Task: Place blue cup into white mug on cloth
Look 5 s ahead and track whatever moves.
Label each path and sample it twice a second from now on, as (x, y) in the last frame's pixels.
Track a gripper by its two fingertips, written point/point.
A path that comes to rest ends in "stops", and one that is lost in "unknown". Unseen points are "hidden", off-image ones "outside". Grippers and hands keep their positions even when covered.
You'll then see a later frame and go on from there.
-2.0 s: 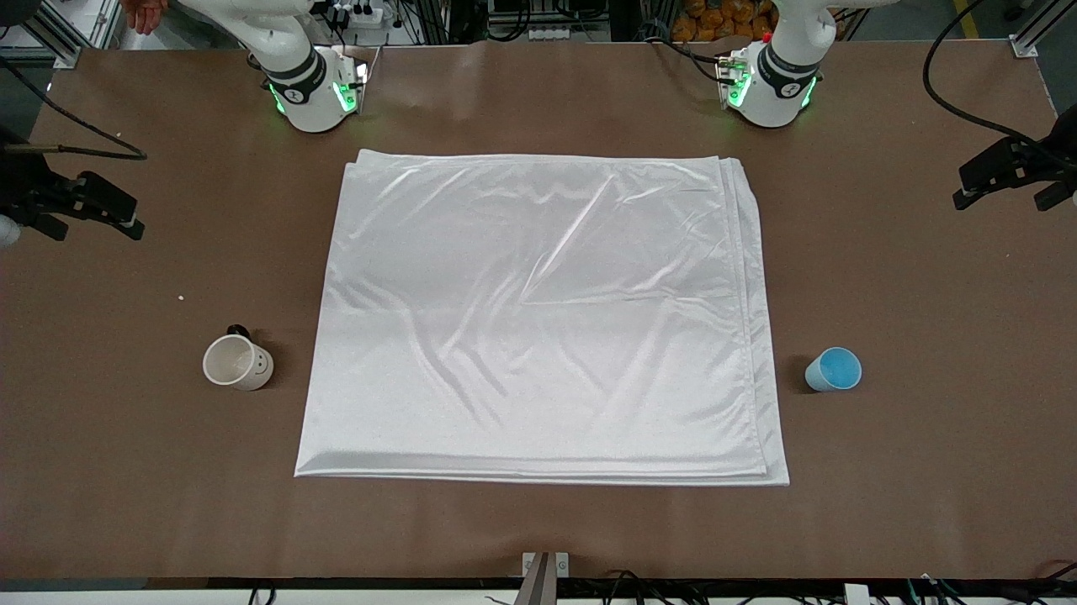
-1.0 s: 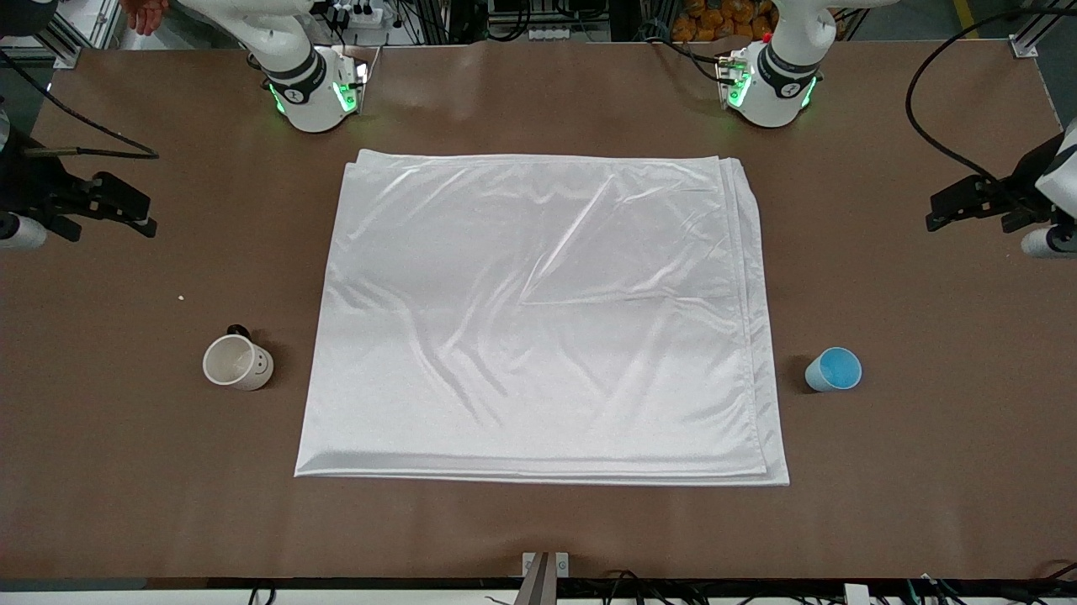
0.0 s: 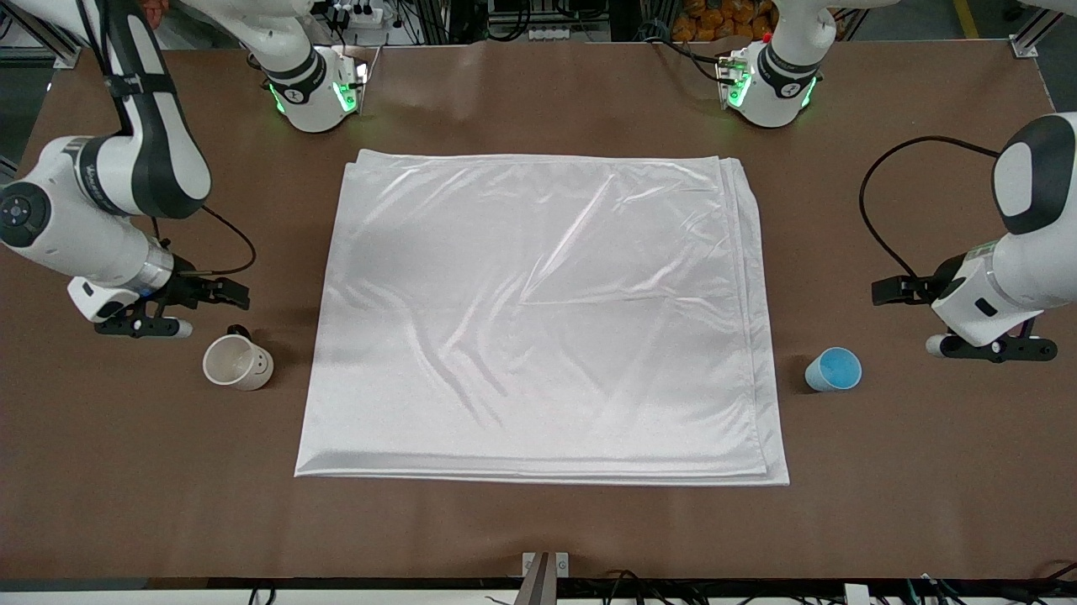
white mug: (239, 360) (239, 360) (239, 360) (240, 365) (253, 365) (308, 348) (430, 321) (497, 316) (532, 316) (542, 318) (542, 318)
blue cup: (833, 370) (833, 370) (833, 370) (833, 370) (833, 370) (835, 370) (841, 373) (825, 379) (743, 374) (666, 351) (623, 331)
robot's left gripper: (876, 300)/(937, 302) (851, 330)/(908, 332) (830, 365)/(881, 367) (835, 370)/(884, 370) (833, 369)/(882, 369) (845, 370)/(870, 369) (859, 372)/(861, 372) (846, 381)/(849, 381) (758, 372)/(760, 372) (680, 347)/(682, 346) (636, 325)/(638, 324)
robot's right gripper: (196, 304)/(244, 305) (216, 325)/(258, 328) (230, 332)/(260, 334) (243, 337)/(253, 338) (240, 334)/(249, 335) (301, 316)/(311, 316) (433, 283)/(443, 283) (495, 280)/(504, 278) (523, 288)/(532, 286) (525, 291)/(547, 285) (502, 274)/(551, 261)

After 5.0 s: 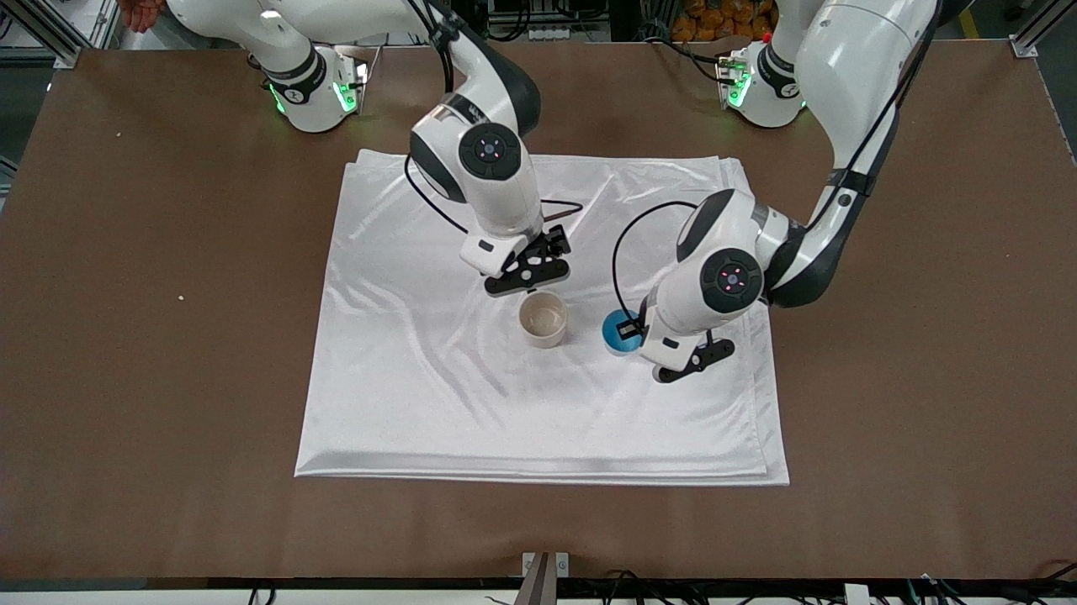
blue cup: (623, 331) (567, 304) (554, 306) (543, 308) stops
robot's left gripper: (636, 325)/(638, 324) (583, 298)/(585, 297) (563, 289)/(565, 288) (558, 303)/(560, 302) (547, 306)/(567, 298) (574, 342)/(618, 324) (728, 394)/(775, 379) (790, 394)/(841, 384) (869, 346)/(931, 338) (916, 252)/(987, 243) (916, 193)/(990, 197)
robot's right gripper: (502, 274)/(551, 261) (407, 242)/(464, 229) (250, 241)/(316, 235) (143, 261)/(209, 263) (113, 275)/(178, 275) (84, 273)/(152, 268) (76, 257)/(146, 253) (60, 242)/(133, 239) (61, 239)/(133, 237) stops

